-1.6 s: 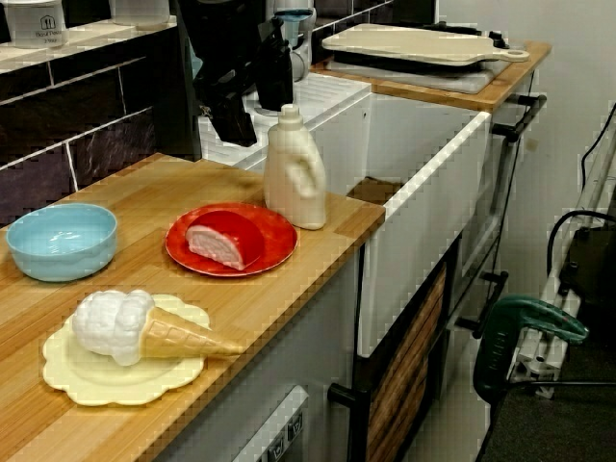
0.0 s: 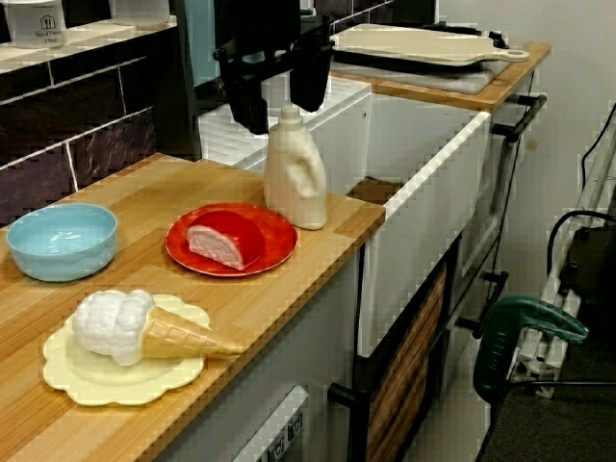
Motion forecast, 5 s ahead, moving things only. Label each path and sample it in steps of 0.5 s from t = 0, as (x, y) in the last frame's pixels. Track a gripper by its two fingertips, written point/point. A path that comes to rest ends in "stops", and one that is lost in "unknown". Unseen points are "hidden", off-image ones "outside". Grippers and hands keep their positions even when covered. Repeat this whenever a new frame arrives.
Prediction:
white plastic milk jug: (295, 173) (295, 173) (298, 174) (282, 166) (253, 154) (224, 141) (207, 133) stops
black robot gripper: (257, 133)/(310, 110) (278, 153)/(321, 128) (290, 161)/(326, 141) (279, 163)/(311, 144) (253, 160)/(285, 139) (226, 158)/(258, 135) (214, 153)/(247, 128) (224, 147)/(258, 120) (233, 141)/(269, 111) (240, 152)/(282, 127) (238, 188)/(281, 163)

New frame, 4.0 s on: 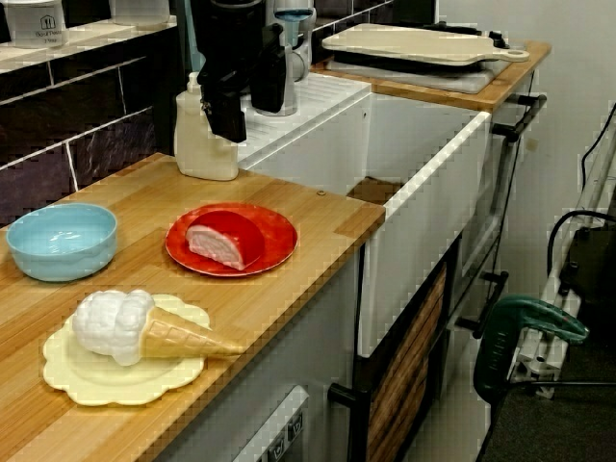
red and pink toy ham: (225, 239) (225, 239) (225, 239) (219, 244) (212, 249) (210, 251) (210, 251) (210, 251) (210, 251) (211, 251) (209, 236)
black robot gripper: (233, 141)/(269, 111) (240, 152)/(282, 127) (238, 188)/(281, 163) (226, 196)/(270, 167) (215, 205)/(259, 172) (203, 214)/(248, 181) (191, 224)/(239, 192) (195, 243)/(241, 209) (197, 262)/(241, 226) (197, 282)/(241, 243) (199, 270)/(237, 233)

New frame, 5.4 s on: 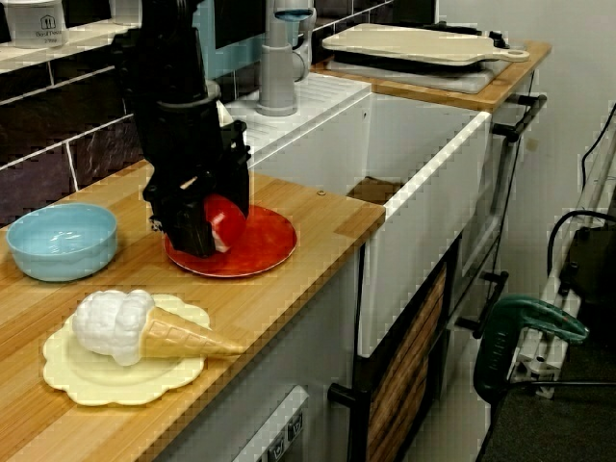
red and pink toy ham: (208, 221) (169, 205) (130, 189) (100, 179) (104, 195) (108, 211) (89, 218) (69, 223) stops
light blue bowl: (63, 242) (63, 242) (63, 242) (64, 240) (70, 235) (76, 229) (73, 231) stops
black robot gripper: (200, 255)/(234, 219) (160, 239)/(194, 205) (120, 223)/(155, 190) (90, 214)/(126, 181) (104, 231)/(141, 196) (118, 247)/(156, 211) (134, 242)/(173, 205) (152, 234)/(190, 199) (172, 237)/(202, 210) (191, 240)/(214, 222) (211, 243)/(226, 233)

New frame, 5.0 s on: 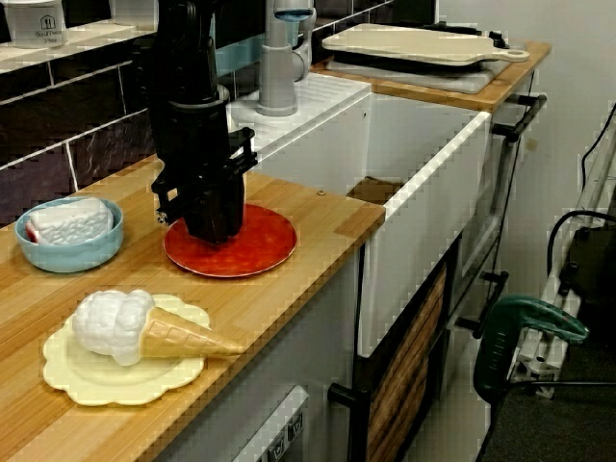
red plate: (230, 240) (230, 240) (233, 236) (241, 228) (242, 214) (241, 201) (246, 203) stops
black robot gripper: (211, 243)/(226, 233) (212, 242)/(223, 235) (216, 237)/(227, 229) (228, 231)/(239, 223) (232, 215)/(243, 207) (233, 201)/(246, 192) (235, 208)/(260, 189) (234, 215)/(270, 187) (228, 219)/(263, 186) (221, 222)/(257, 185) (214, 225)/(250, 185)

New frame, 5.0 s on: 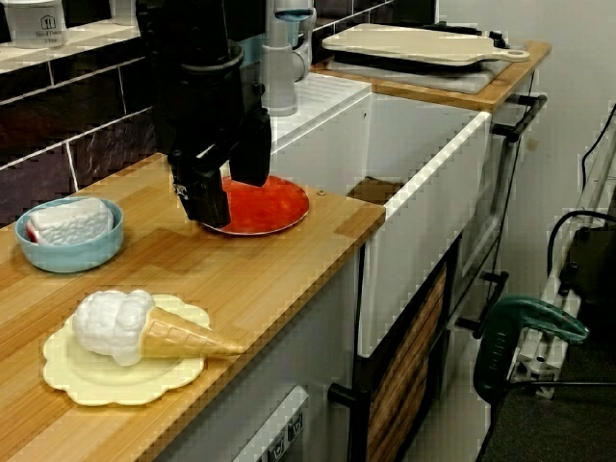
black robot gripper: (214, 225)/(250, 185) (210, 252)/(244, 206) (205, 267)/(239, 218) (200, 279)/(235, 228) (193, 288)/(230, 237) (184, 293)/(223, 244) (174, 298)/(217, 251) (170, 311)/(212, 263) (165, 323)/(208, 274) (163, 337)/(204, 287) (161, 351)/(201, 300)

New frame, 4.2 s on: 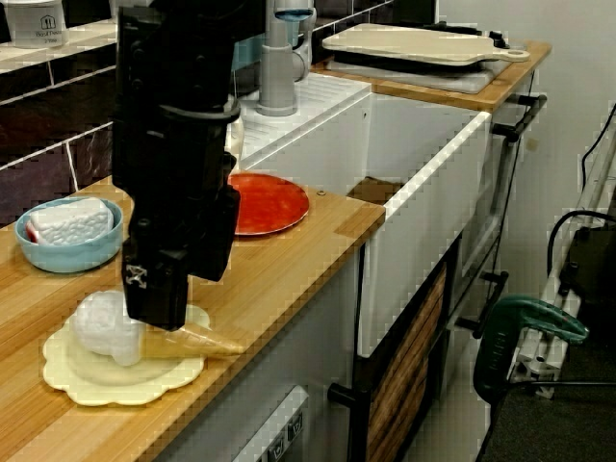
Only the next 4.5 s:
toy ice cream cone: (145, 330) (145, 330) (145, 330) (145, 325) (145, 317) (155, 290) (164, 264) (174, 239) (184, 217) (192, 198)
black robot gripper: (164, 328)/(206, 279) (162, 343)/(203, 292) (160, 357)/(200, 306) (160, 358)/(196, 312) (160, 350)/(190, 314) (167, 321)/(196, 288) (175, 292)/(202, 262) (183, 264)/(210, 238) (192, 238)/(219, 216) (198, 218)/(227, 197)

